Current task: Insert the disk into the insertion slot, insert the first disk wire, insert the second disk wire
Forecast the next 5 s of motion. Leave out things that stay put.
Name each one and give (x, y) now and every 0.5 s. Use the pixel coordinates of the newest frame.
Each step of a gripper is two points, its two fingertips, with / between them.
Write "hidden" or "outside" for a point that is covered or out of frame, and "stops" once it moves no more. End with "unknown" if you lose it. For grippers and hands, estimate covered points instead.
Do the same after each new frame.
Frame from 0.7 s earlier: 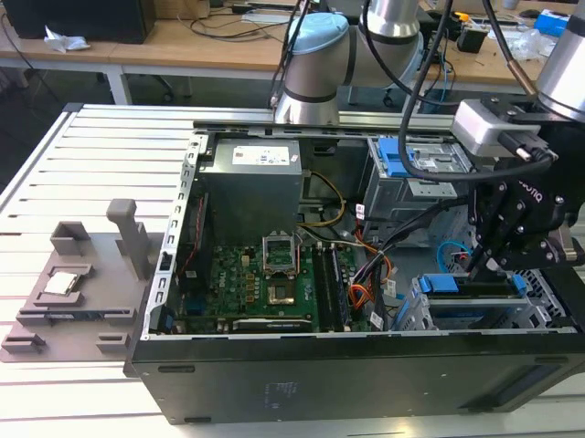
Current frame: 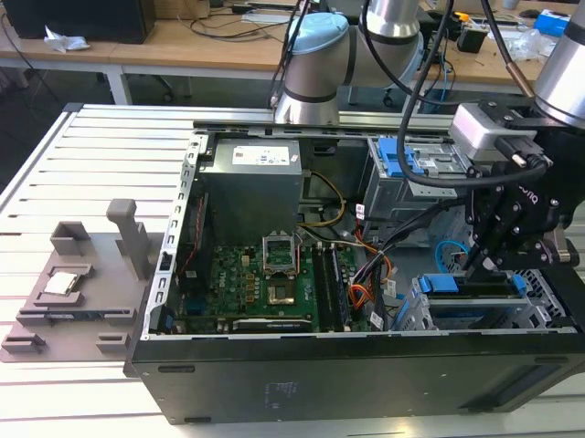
gripper: (474, 266)/(477, 271) (474, 267)/(477, 271) (473, 268)/(476, 272) (472, 270)/(475, 275) (472, 273)/(474, 278) (469, 271)/(476, 282) (474, 265)/(480, 275) (478, 259)/(485, 269) (485, 249)/(492, 260) (490, 242)/(498, 252) (495, 245)/(495, 245)

